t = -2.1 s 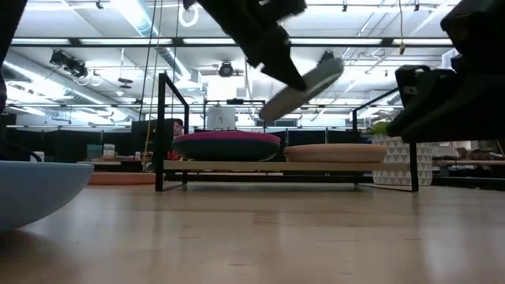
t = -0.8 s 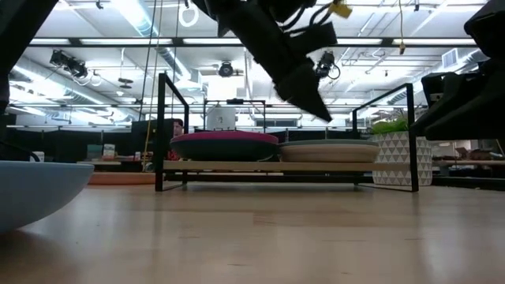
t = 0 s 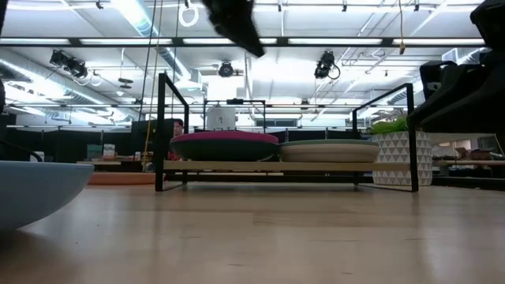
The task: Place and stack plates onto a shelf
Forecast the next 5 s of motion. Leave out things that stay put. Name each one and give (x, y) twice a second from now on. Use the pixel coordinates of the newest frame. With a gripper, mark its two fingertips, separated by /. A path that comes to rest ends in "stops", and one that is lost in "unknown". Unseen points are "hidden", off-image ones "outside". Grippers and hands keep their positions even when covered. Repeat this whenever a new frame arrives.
small orange plate: (120, 178) (120, 178) (120, 178) (120, 178) (120, 178) (109, 176) (101, 158) (129, 119) (180, 88) (259, 91) (319, 99)
robot's left gripper: (260, 54)/(263, 53) (202, 71)/(208, 72) (156, 101)/(163, 104) (126, 133)/(130, 138) (120, 166)/(125, 170) (108, 180)/(113, 184) (126, 172)/(126, 172) (164, 112)/(164, 112) (202, 76)/(202, 76) (272, 73)/(272, 73) (328, 78)/(328, 78)

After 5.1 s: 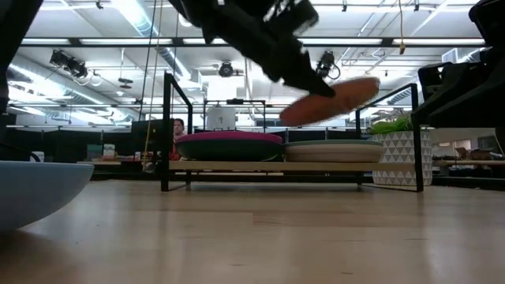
small orange plate: (330, 102) (330, 126) (331, 141) stops
large red plate: hidden hidden hidden hidden hidden hidden hidden hidden (49, 164) (83, 115) (176, 78)
robot's left gripper: (334, 91)/(334, 91) (335, 116)/(336, 118) (322, 123)/(326, 125) (313, 73)/(317, 73) (215, 64)/(210, 51) (72, 74)/(61, 65) (20, 147)/(19, 148) (13, 178)/(16, 181) (34, 178)/(35, 178) (71, 64)/(71, 64) (210, 12)/(210, 12)
robot's right gripper: (428, 122)/(414, 120) (430, 124)/(415, 122) (430, 124)/(415, 122) (430, 126)/(415, 122) (410, 129)/(398, 124) (391, 117)/(379, 111) (363, 119)/(352, 114) (357, 116)/(346, 112) (356, 117)/(346, 112) (359, 117)/(348, 113) (389, 133)/(375, 133)

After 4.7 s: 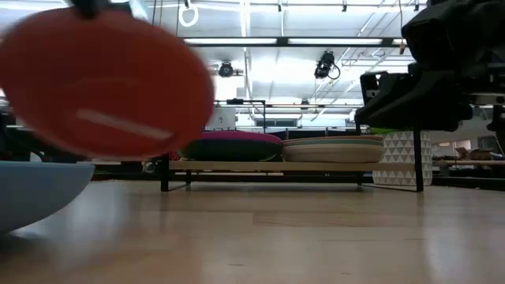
large red plate: (105, 83) (223, 75) (280, 84) (247, 120) (237, 129) (231, 132) (227, 135) stops
large blue plate: (33, 192) (33, 192) (33, 192) (33, 192) (33, 192) (33, 192) (33, 192) (33, 192) (33, 192) (52, 123) (54, 200)
robot's left gripper: (98, 22)/(98, 22) (261, 15)/(261, 15) (272, 79)/(272, 79) (243, 114)/(243, 114) (235, 125)/(235, 126) (248, 103)/(249, 103) (192, 65)/(186, 49) (78, 121)/(70, 112) (15, 150)/(6, 147) outside outside
robot's right gripper: (367, 122)/(355, 119) (413, 134)/(396, 135) (441, 135)/(423, 136) (446, 130)/(428, 131) (440, 127)/(423, 126) (424, 130)/(409, 128) (415, 128)/(400, 124) (371, 111)/(359, 107) (352, 101)/(340, 98) (352, 100)/(341, 98) (353, 104)/(342, 103)

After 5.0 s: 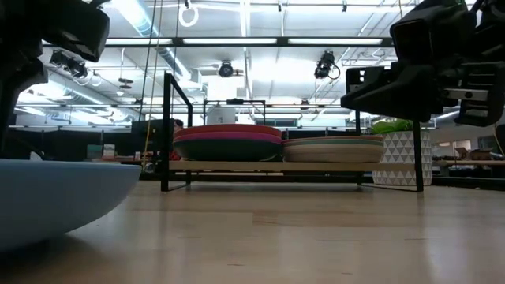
large blue plate: (54, 200) (54, 200) (54, 200) (54, 200) (54, 200) (54, 200) (71, 169) (166, 39) (246, 37) (253, 82) (240, 118)
robot's left gripper: outside (9, 152)/(2, 152) (37, 94)/(34, 91) (33, 134)/(31, 124) (49, 138)/(45, 117) (24, 180)/(9, 163) (10, 197)/(4, 192) (163, 84)/(163, 84) (243, 57)/(243, 57) (251, 74)/(251, 73) (252, 102)/(252, 102)
robot's right gripper: (353, 104)/(342, 103) (356, 107)/(344, 106) (358, 104)/(345, 103) (357, 104)/(345, 103) (358, 106)/(346, 105) (359, 108)/(347, 107) (359, 108)/(346, 107) (359, 106)/(347, 105) (381, 137)/(368, 138) (395, 134)/(381, 135) (418, 134)/(402, 134)

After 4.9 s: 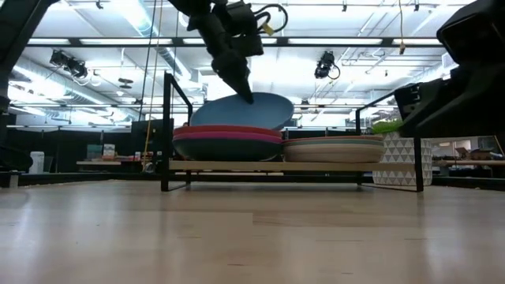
large blue plate: (241, 117) (233, 124) (227, 128) stops
robot's left gripper: (253, 101)/(253, 101) (247, 104)/(247, 104) (258, 89)/(259, 86) (265, 42)/(263, 36) (220, 32)/(218, 27) (185, 41)/(183, 38) (159, 72)/(156, 70) (143, 74)/(140, 72) (128, 104)/(126, 103) (121, 101)/(118, 100) (122, 81)/(119, 79)
robot's right gripper: (416, 134)/(400, 134) (419, 133)/(403, 133) (418, 134)/(402, 133) (435, 87)/(421, 90) (442, 71)/(432, 73) (420, 42)/(420, 43) (420, 47)/(420, 47) (427, 30)/(426, 30) (435, 17)/(434, 17) (424, 21)/(423, 21) (423, 21)/(423, 21)

